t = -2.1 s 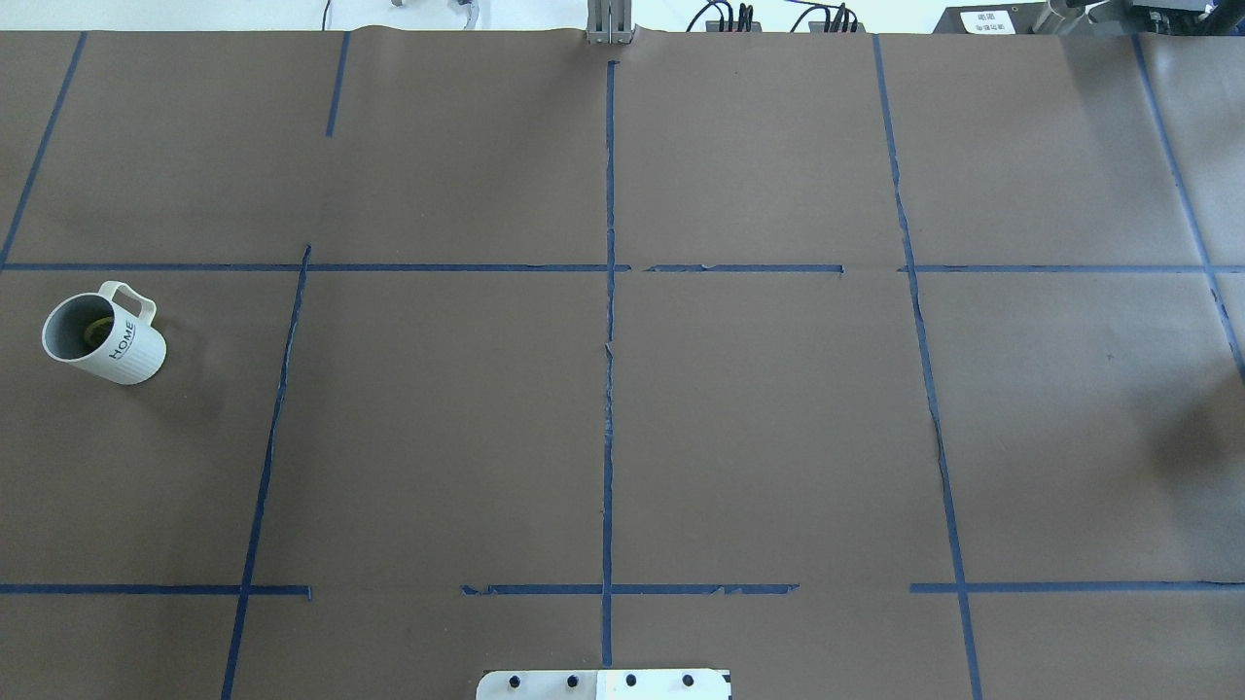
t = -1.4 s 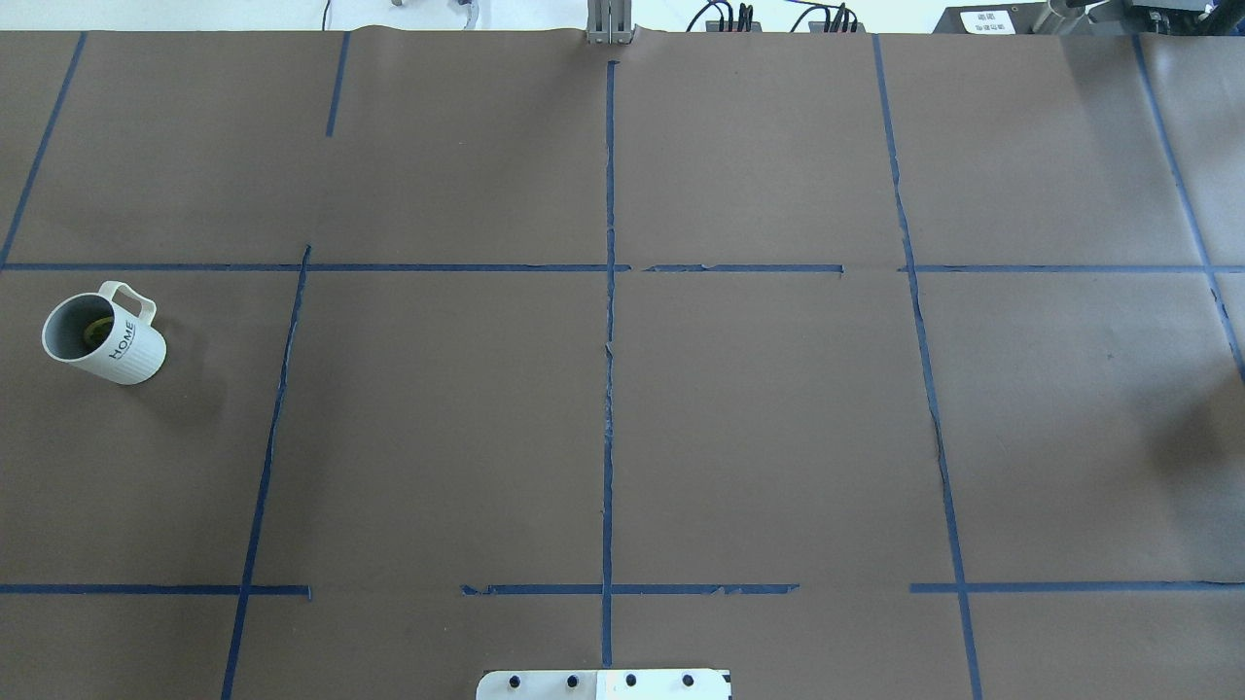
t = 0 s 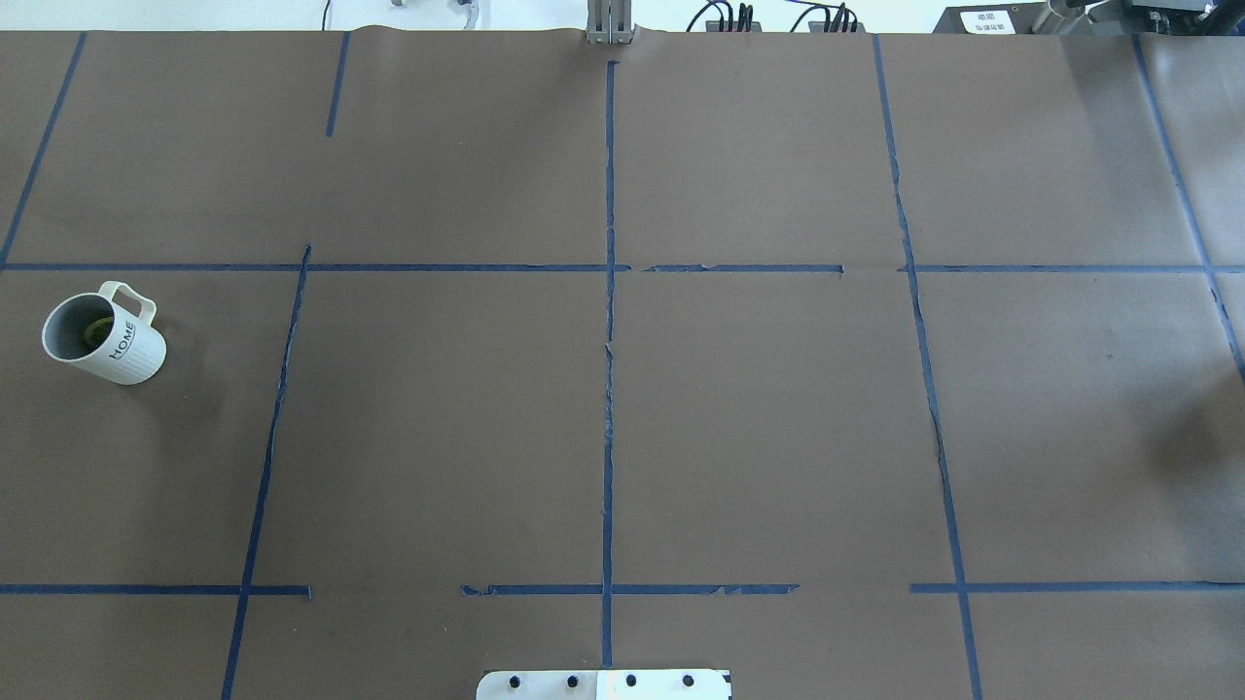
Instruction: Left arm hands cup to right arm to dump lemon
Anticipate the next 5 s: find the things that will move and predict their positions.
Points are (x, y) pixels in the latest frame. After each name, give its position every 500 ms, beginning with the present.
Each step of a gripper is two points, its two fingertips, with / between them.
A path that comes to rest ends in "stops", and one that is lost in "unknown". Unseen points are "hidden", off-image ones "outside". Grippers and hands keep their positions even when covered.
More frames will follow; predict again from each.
white mug: (105, 336) (105, 336) (105, 336) (105, 336) (105, 319) (133, 265) (242, 199) (359, 193) (442, 199) (490, 223) (520, 253)
yellow lemon slice: (99, 332) (99, 332) (99, 332) (99, 332) (99, 316) (125, 263) (230, 197) (344, 193) (426, 199) (475, 223) (504, 253)
robot's left gripper: outside outside/(59, 302) (25, 319)/(86, 323) (47, 328)/(79, 330) (51, 323)/(54, 323) (70, 258)/(74, 258) (186, 211)/(189, 210) (322, 208)/(324, 205) (395, 222)/(397, 220) (444, 247)/(447, 244) (472, 279)/(474, 276)
robot's right gripper: outside outside outside outside outside outside (1126, 198)/(1170, 145) (829, 185)/(880, 129) (607, 273)/(668, 206) (542, 332)/(608, 260) (530, 345)/(595, 271)

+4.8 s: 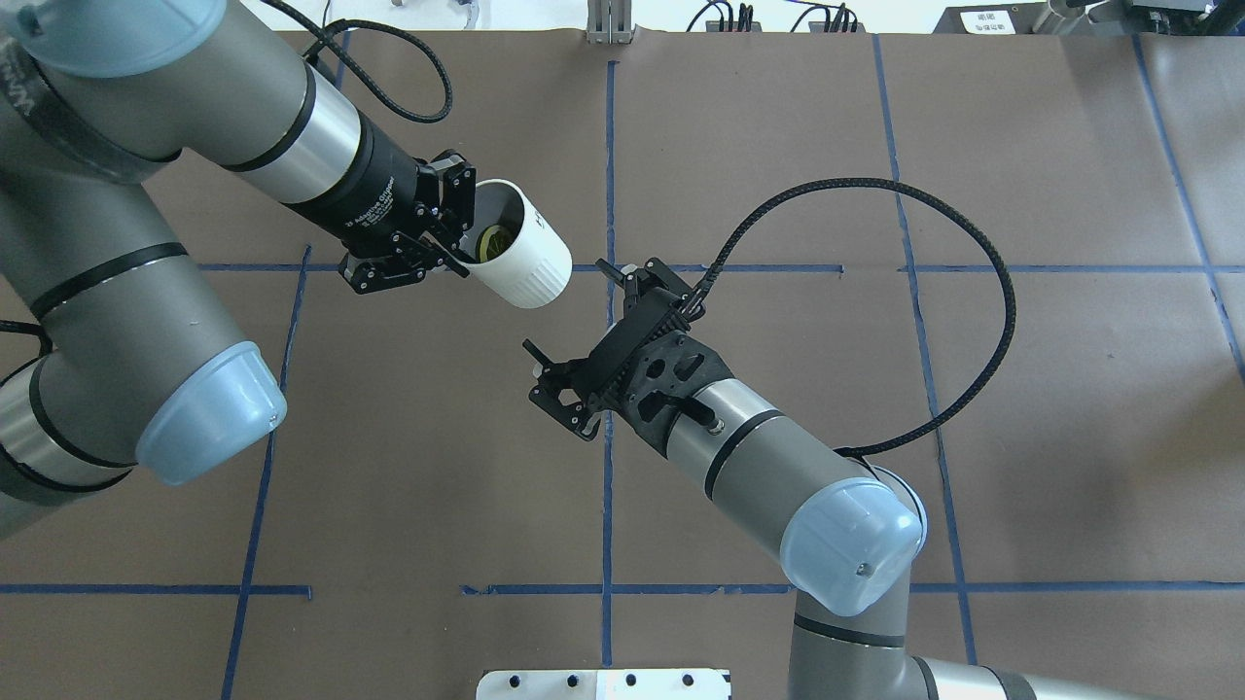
white mug: (512, 243) (531, 267) (551, 288) (557, 297) (553, 305) (561, 293) (568, 280) (664, 181) (817, 91) (1008, 111) (1183, 199)
yellow lemon slice: (496, 243) (515, 267) (531, 288) (539, 295) (538, 305) (548, 293) (558, 280) hidden hidden hidden hidden
robot's left gripper: (463, 267)/(466, 265) (480, 292)/(483, 289) (496, 312)/(499, 310) (503, 322)/(506, 319) (500, 328)/(510, 319) (383, 352)/(466, 300) (247, 319)/(344, 300) (41, 283)/(137, 301) outside/(8, 308) outside/(14, 292) outside/(25, 284)
robot's right gripper: (531, 343)/(597, 270) (528, 345)/(594, 271) (528, 344)/(594, 271) (528, 344)/(594, 270) (515, 357)/(578, 287) (509, 381)/(569, 313) (527, 340)/(594, 282) (623, 226)/(694, 185) (769, 130)/(837, 100) (949, 125)/(1013, 104) (1154, 217)/(1205, 202)

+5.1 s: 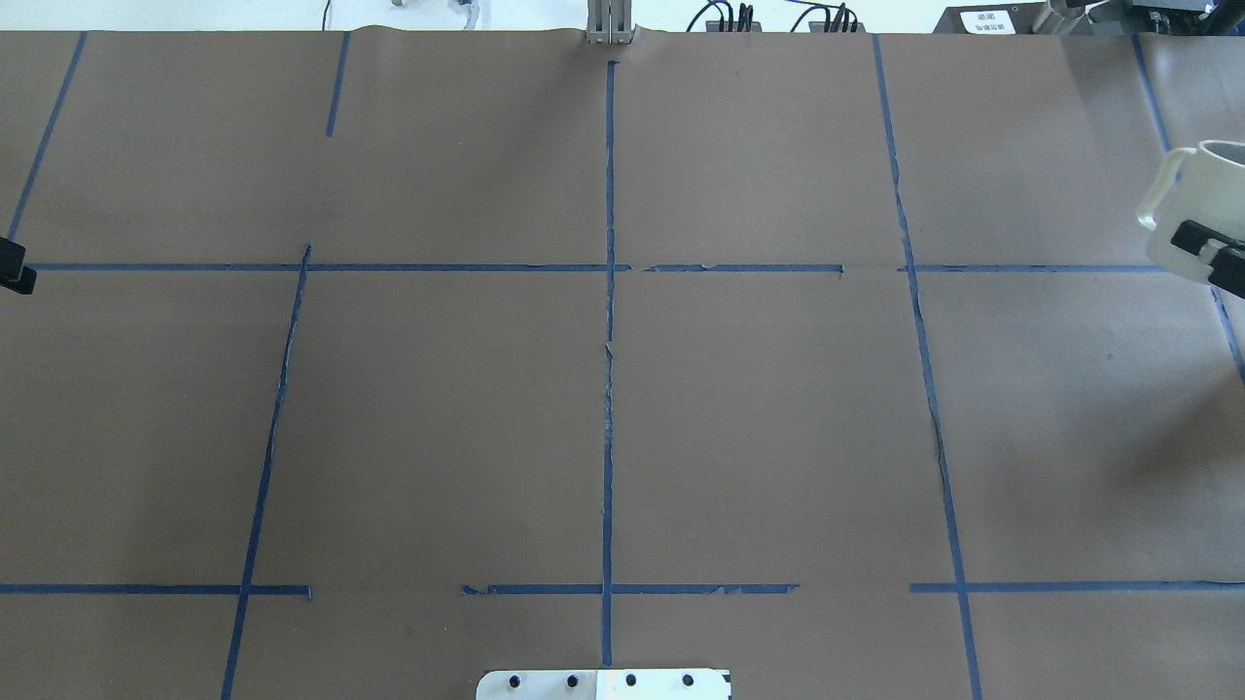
robot's left gripper: outside/(25, 284) outside/(27, 283) outside/(31, 279) outside/(40, 269) stops
robot's right gripper: (1179, 231)/(1227, 216) outside outside outside outside outside outside outside outside outside outside

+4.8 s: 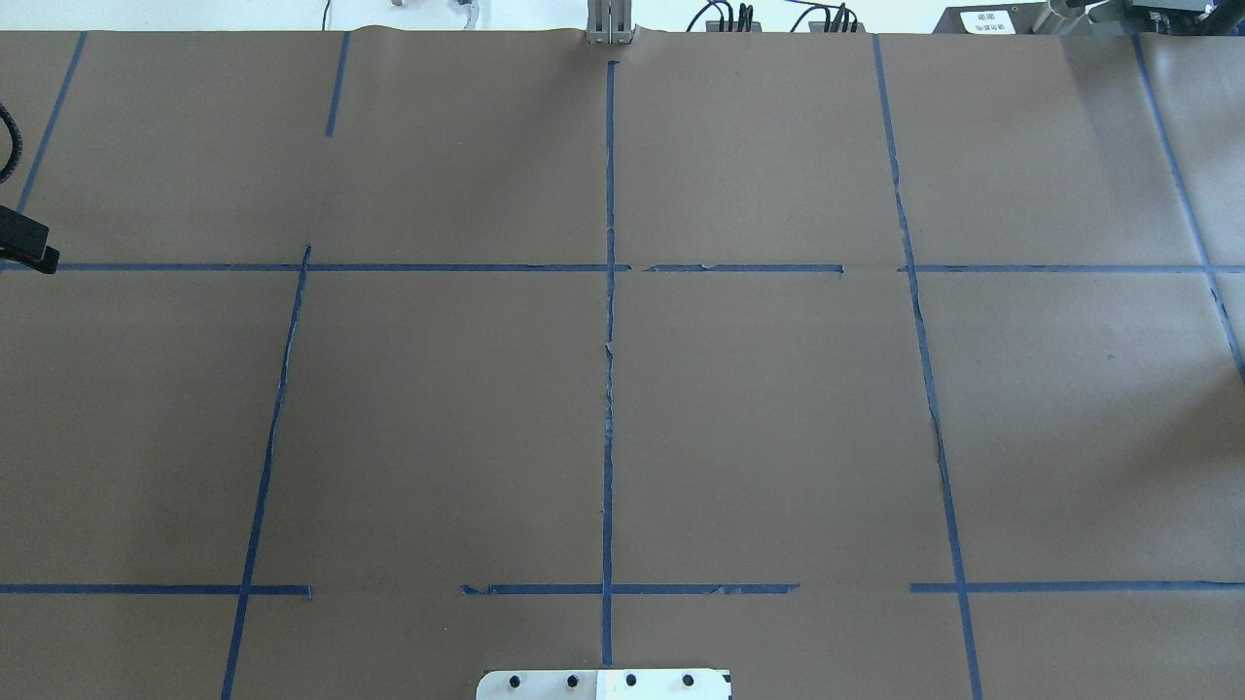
white mug: hidden hidden hidden (1052, 107) (880, 140) (688, 177) (604, 214) (591, 249) (585, 261) stops
robot's left gripper: outside/(48, 263) outside/(49, 264) outside/(66, 260) (10, 254)/(105, 265) (87, 240)/(175, 245) (223, 202)/(309, 197) (344, 217)/(432, 197) (410, 229)/(490, 206) (455, 254)/(528, 230) (495, 272)/(561, 250) (509, 272)/(548, 259)
robot's right gripper: outside outside outside (1026, 132)/(1082, 112) (767, 156)/(828, 110) (608, 212)/(670, 171) (576, 243)/(638, 205) (566, 281)/(628, 245) (558, 291)/(621, 255) stops

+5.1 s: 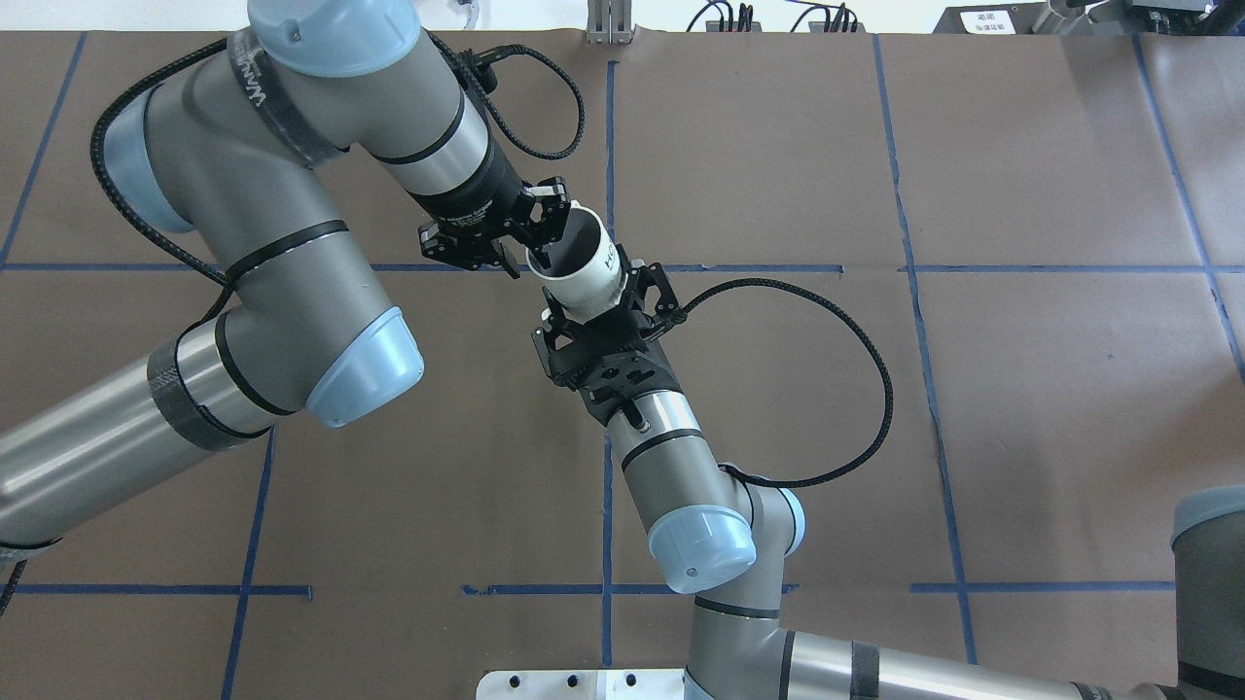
white mug: (578, 262) (577, 262) (575, 262) (570, 256) (520, 213) (389, 208) (254, 250) (157, 310) (116, 341) (110, 349) (105, 354)
robot's left gripper: (513, 271)/(546, 260) (521, 269)/(543, 261) (527, 265)/(532, 264) (523, 259)/(528, 257) (488, 215)/(492, 214) (353, 196)/(358, 195) (208, 247)/(213, 247) (97, 308)/(102, 307) (70, 337)/(74, 337) (67, 343)/(71, 343) (56, 344)/(65, 344)
robot's right gripper: (551, 289)/(615, 252) (549, 287)/(613, 251) (542, 292)/(614, 252) (540, 298)/(612, 257) (534, 302)/(607, 263) (515, 284)/(595, 246) (527, 214)/(609, 179) (603, 120)/(686, 99) (760, 54)/(843, 45) (886, 36)/(964, 17) (961, 36)/(1031, 12)

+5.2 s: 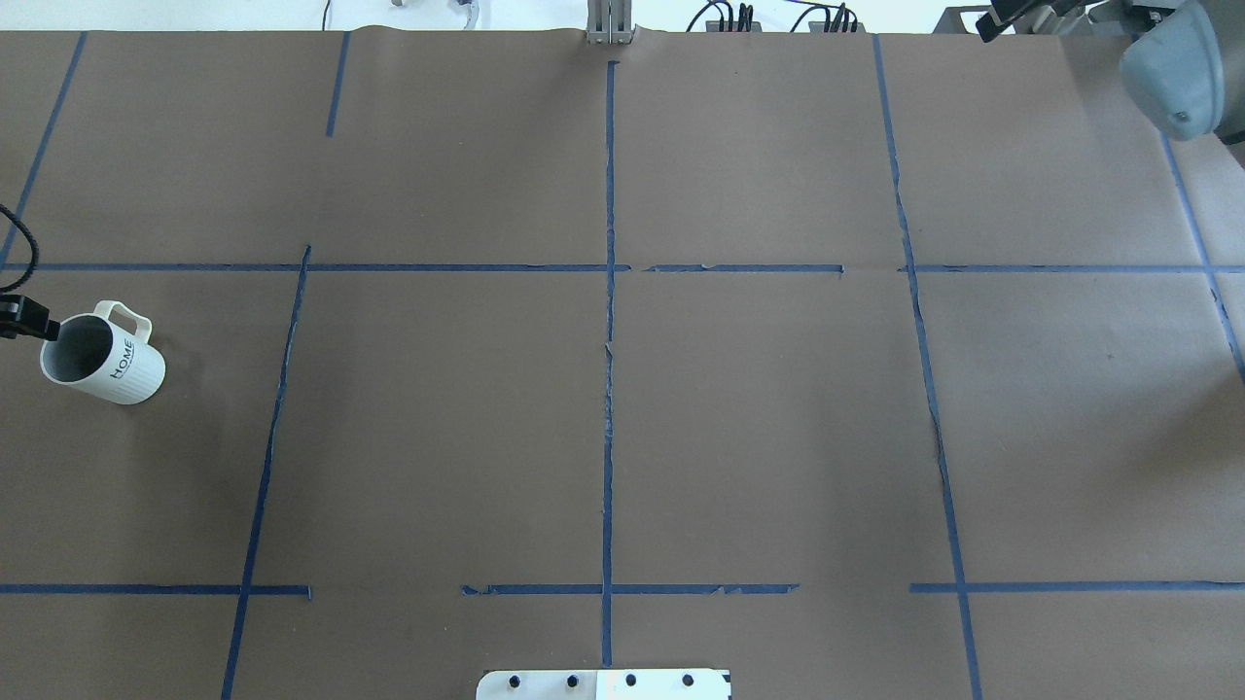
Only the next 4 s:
robot's left gripper: (13, 327)/(47, 329) outside outside outside outside outside outside stops
robot's right gripper: (979, 39)/(1046, 15) (1013, 50)/(1080, 28) (1026, 84)/(1092, 60) (1079, 113)/(1148, 89) (1243, 187)/outside outside outside stops

